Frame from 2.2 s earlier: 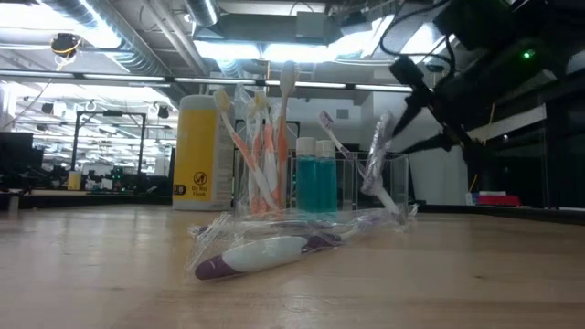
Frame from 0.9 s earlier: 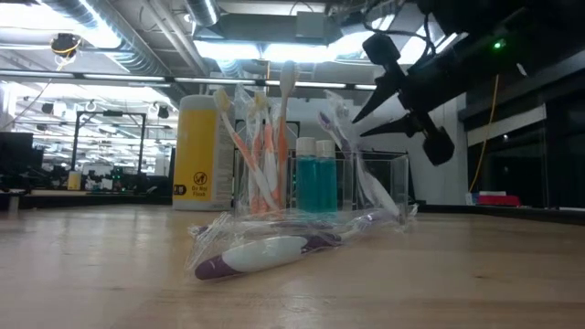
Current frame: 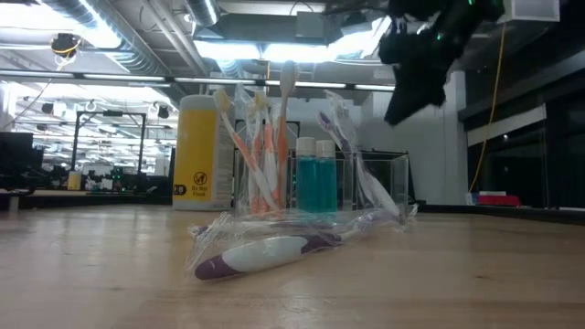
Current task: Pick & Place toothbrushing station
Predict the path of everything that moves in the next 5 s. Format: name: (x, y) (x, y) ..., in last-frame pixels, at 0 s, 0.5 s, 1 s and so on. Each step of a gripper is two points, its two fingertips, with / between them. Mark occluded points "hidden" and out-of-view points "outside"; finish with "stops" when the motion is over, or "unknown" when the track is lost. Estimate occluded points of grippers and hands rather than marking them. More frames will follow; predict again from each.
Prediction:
wrapped purple and white toothbrush: (370, 213) (370, 213) (370, 213) (370, 213) (370, 213) (370, 213) (370, 213) (370, 213) (374, 202) (378, 158) (388, 69)
robot's right gripper: (385, 124)/(389, 128) (429, 139)/(419, 139) (421, 191)/(409, 191) (395, 185)/(386, 184) (383, 173)/(377, 175) (389, 194)/(383, 196) (391, 201)/(378, 204) (392, 217)/(380, 219) (380, 218)/(379, 218) (363, 157)/(363, 157) outside

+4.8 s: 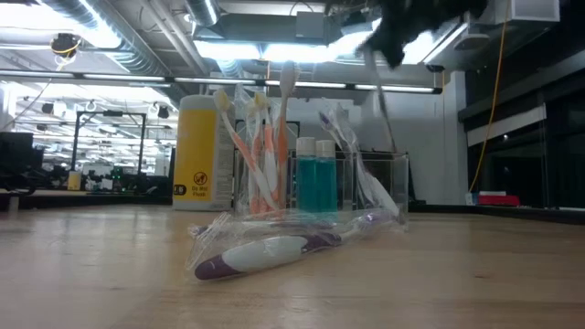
wrapped purple and white toothbrush: (381, 102) (399, 20) (356, 60) (363, 114) (372, 148) stops
wrapped purple and white toothbrush: (287, 246) (287, 246) (287, 246) (287, 246) (287, 246) (287, 246) (287, 246) (287, 246) (287, 246) (285, 250) (250, 256)
robot's left gripper: outside outside outside outside outside outside outside outside (250, 222)/(279, 206) (237, 279)/(269, 269) (186, 262)/(187, 262)
robot's right gripper: (354, 63)/(354, 63) outside outside (323, 30)/(323, 30) (333, 85)/(334, 87) (331, 42)/(335, 62) outside outside outside outside outside

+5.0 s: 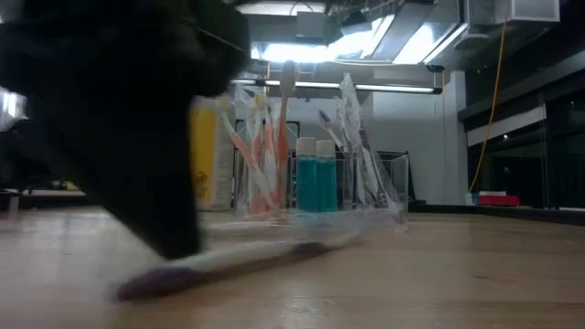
wrapped purple and white toothbrush: (250, 256) hidden hidden hidden hidden hidden hidden hidden (379, 59) (382, 87) (387, 133)
robot's left gripper: (186, 262)/(187, 262) outside outside outside outside outside outside outside outside outside outside
robot's right gripper: outside outside outside outside outside outside outside outside outside (378, 78)/(379, 80) (373, 101)/(375, 109)

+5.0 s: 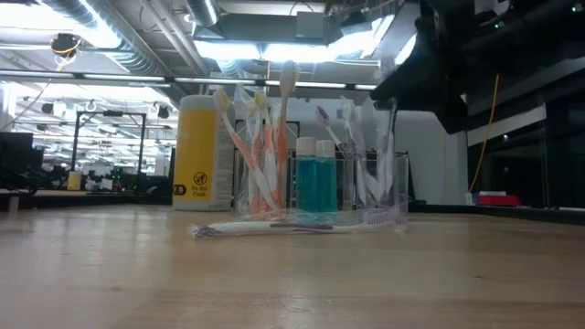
wrapped purple and white toothbrush: (387, 133) (383, 140) (379, 146) stops
robot's left gripper: outside outside (109, 48)/(93, 32) (207, 194)/(213, 209) (251, 234)/(261, 245) (251, 176)/(251, 176) outside outside outside outside outside
robot's right gripper: (373, 101)/(375, 109) (378, 54)/(383, 76) outside outside outside outside outside outside outside outside outside

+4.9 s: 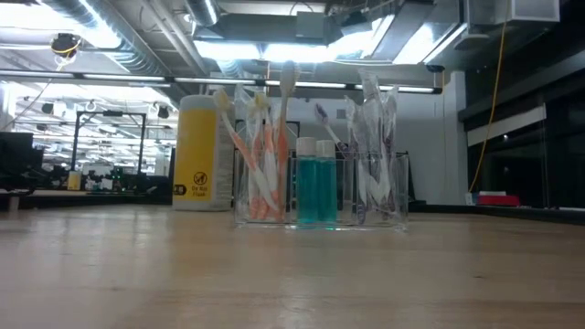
wrapped purple and white toothbrush: hidden (379, 49) (378, 99) (378, 138) (375, 144) stops
robot's left gripper: outside outside outside outside outside outside outside outside outside (145, 20)/(137, 11) (145, 58)/(138, 51)
robot's right gripper: outside outside (366, 64)/(366, 65) (367, 109)/(368, 110) (347, 96)/(353, 108) (346, 49)/(354, 79) outside outside outside outside outside

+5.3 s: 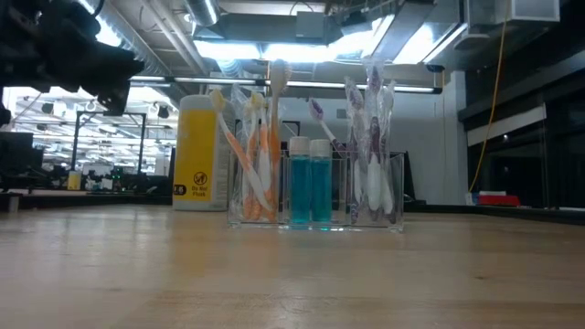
robot's right gripper: outside outside outside outside/(446, 9) (495, 23)/(462, 48) (511, 44)/(475, 66) (503, 63)/(471, 77) (514, 48)/(476, 69) (498, 55)/(469, 79) stops

